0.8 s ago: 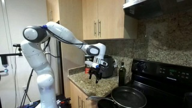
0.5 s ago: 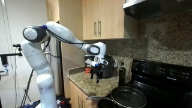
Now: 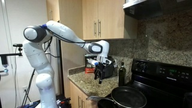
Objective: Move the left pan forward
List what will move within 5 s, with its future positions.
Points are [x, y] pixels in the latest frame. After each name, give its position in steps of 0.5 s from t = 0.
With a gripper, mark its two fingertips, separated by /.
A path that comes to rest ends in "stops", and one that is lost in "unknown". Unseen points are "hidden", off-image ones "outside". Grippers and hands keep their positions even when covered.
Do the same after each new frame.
black frying pan with metal handle: [124, 98] [124, 98] [124, 98] [124, 98] [124, 98] [126, 97] [128, 96] [130, 94] [137, 94] [138, 94] [134, 87]
gripper: [100, 83]/[96, 80] [99, 89]/[96, 84] [98, 95]/[96, 89] [102, 97]/[100, 90] [105, 102]/[102, 95] [106, 105]/[103, 99] [108, 104]/[107, 102] [111, 96]/[110, 95] [119, 93]/[118, 92] [120, 93]/[119, 92] [119, 87]/[119, 86]

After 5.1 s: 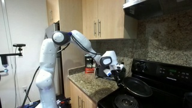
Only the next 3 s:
gripper: [119, 86]/[119, 86] [121, 92]/[120, 91] [122, 90]/[121, 90] [123, 90]/[122, 89] [123, 90]/[122, 89] [123, 88]/[120, 85] [119, 82]/[115, 79]

